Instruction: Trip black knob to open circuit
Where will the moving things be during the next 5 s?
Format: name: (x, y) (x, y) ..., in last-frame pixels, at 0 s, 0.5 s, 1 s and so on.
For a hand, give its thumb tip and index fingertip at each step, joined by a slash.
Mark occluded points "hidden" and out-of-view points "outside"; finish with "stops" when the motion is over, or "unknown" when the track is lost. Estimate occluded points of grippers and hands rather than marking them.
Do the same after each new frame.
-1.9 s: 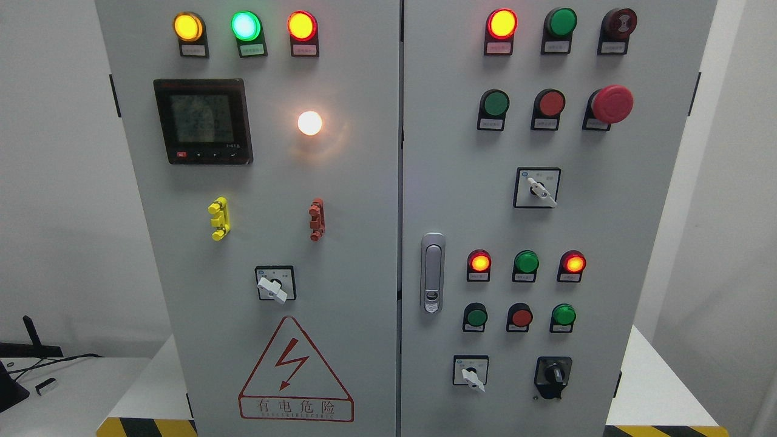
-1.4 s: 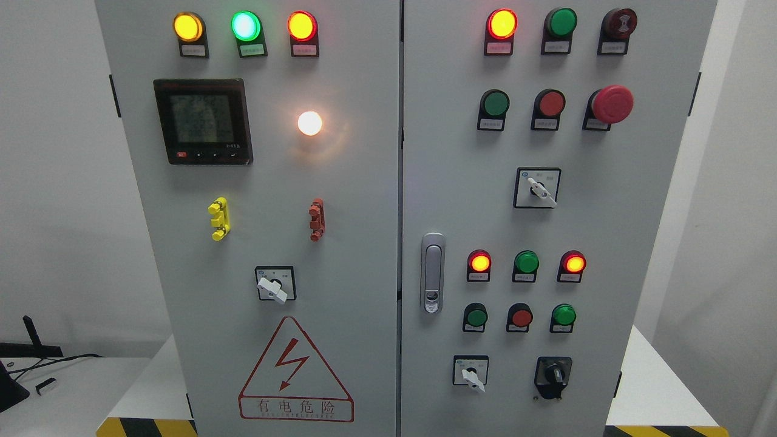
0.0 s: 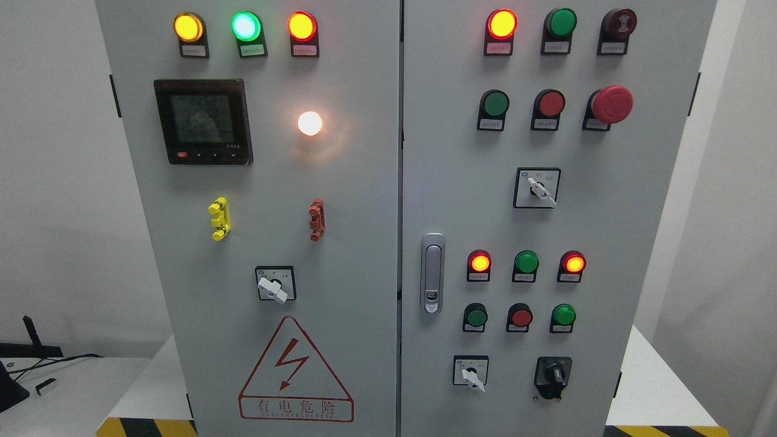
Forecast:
right robot hand: outside outside outside outside outside outside (596, 426)/(608, 411) (584, 413)/(596, 399) (574, 406)/(587, 393) (569, 403)/(581, 392) (566, 402)/(578, 391)

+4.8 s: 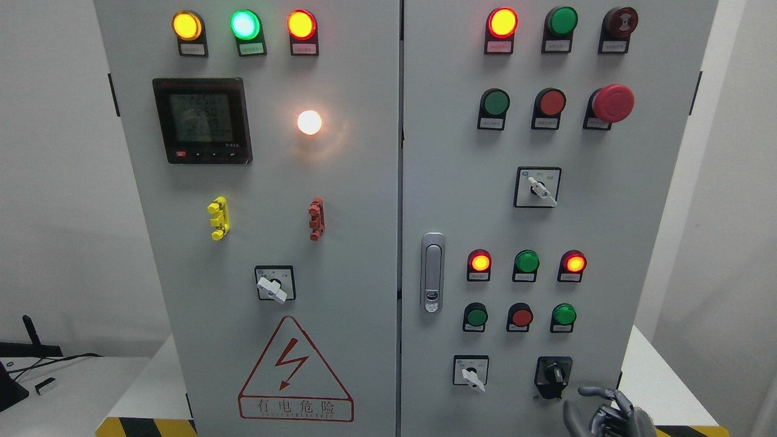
right robot hand: (567, 402)/(579, 391) (565, 402)/(577, 391) (561, 400)/(572, 388) (558, 399)/(568, 389) (557, 398)/(566, 390) (555, 398)/(565, 389) (552, 397)/(562, 388) (551, 397)/(561, 388) (550, 397)/(560, 388) (548, 397)/(558, 388) (542, 396)/(554, 387)

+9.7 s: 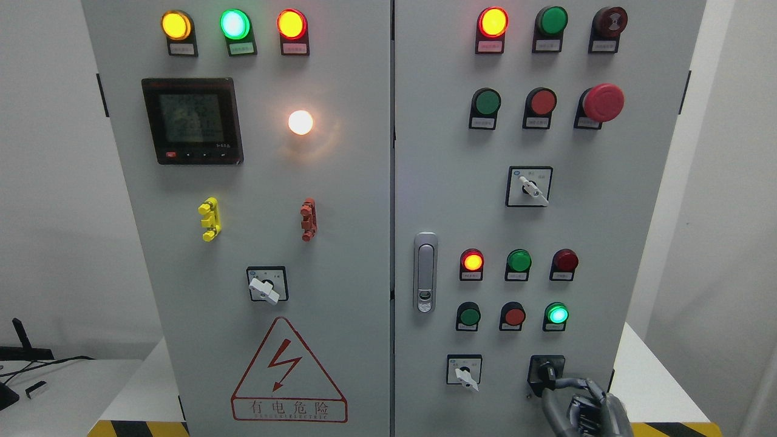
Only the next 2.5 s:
right robot hand: (546, 391)/(555, 384) (551, 392)/(560, 386) (562, 398)/(569, 389) (571, 412)/(577, 399) outside outside

